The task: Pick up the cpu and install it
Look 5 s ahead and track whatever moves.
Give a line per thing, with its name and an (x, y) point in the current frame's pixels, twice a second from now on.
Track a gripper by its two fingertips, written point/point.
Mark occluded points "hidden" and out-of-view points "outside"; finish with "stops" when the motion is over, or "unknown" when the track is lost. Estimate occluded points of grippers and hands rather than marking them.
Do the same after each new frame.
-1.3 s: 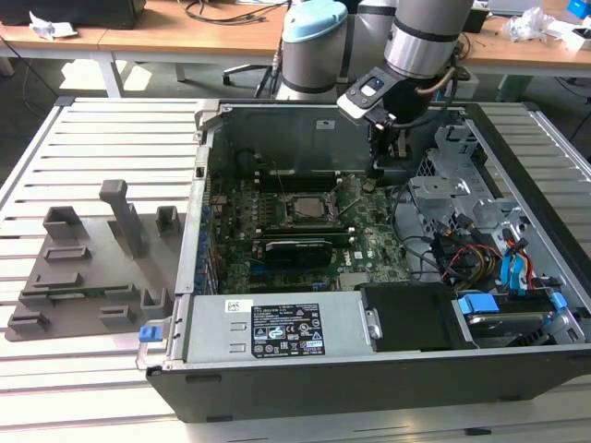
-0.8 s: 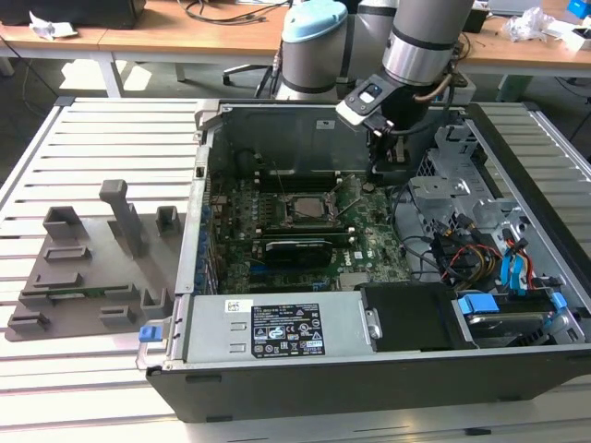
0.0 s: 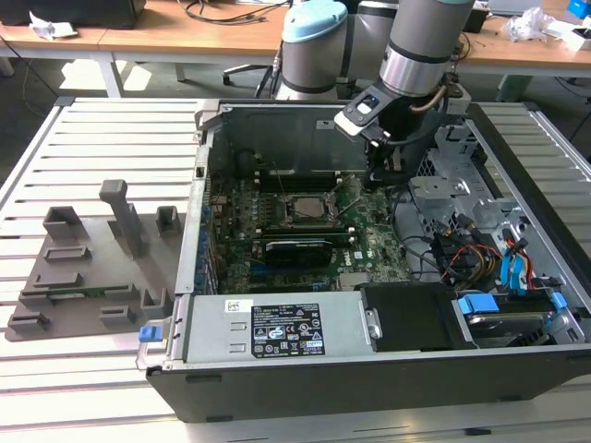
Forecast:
metal CPU socket load plate: (345, 196) (344, 195) (342, 194) (341, 194) (340, 194) (338, 193) (336, 193) (335, 192) (332, 192) (318, 201) (309, 206)
gripper: (370, 188)/(370, 188) (365, 189)/(365, 188) (359, 189)/(359, 189) (357, 189)/(357, 189) (356, 189)/(356, 189) (352, 189)/(352, 189) (349, 189)/(349, 189) (347, 189)/(347, 189) (344, 189)/(344, 189) (339, 189)/(339, 189) (336, 190)/(336, 189)

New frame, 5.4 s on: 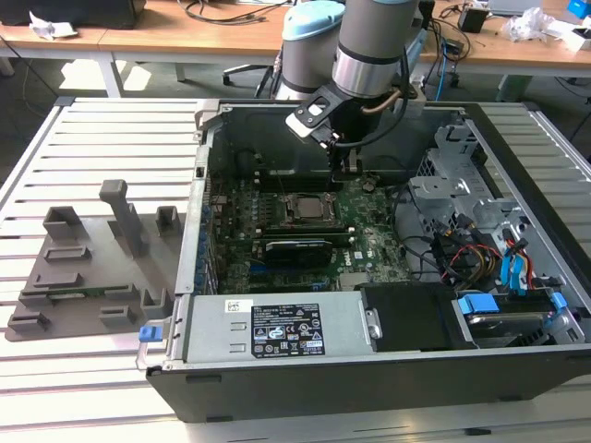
gripper: (333, 190)/(333, 189) (328, 190)/(328, 189) (324, 190)/(324, 190) (320, 190)/(320, 190) (316, 190)/(316, 190) (311, 191)/(311, 191) (308, 197)/(307, 197) (301, 202)/(301, 202) (299, 204)/(299, 204) stops

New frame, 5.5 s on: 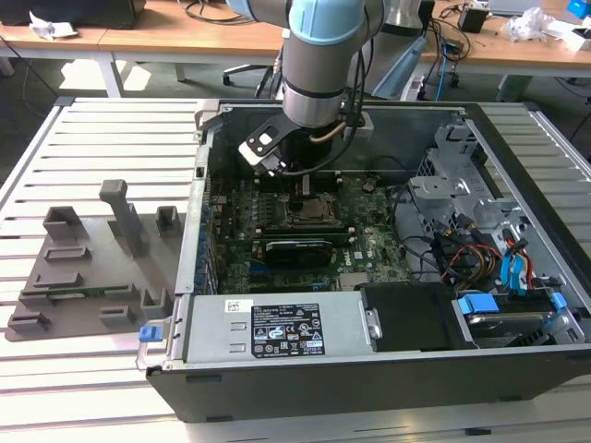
gripper: (295, 209)/(295, 208) (305, 210)/(305, 209) (312, 206)/(312, 206) (313, 198)/(313, 198) (315, 188)/(315, 188) (316, 179)/(316, 179) (317, 172)/(317, 171) (318, 162)/(318, 162) (319, 155)/(319, 155) stops

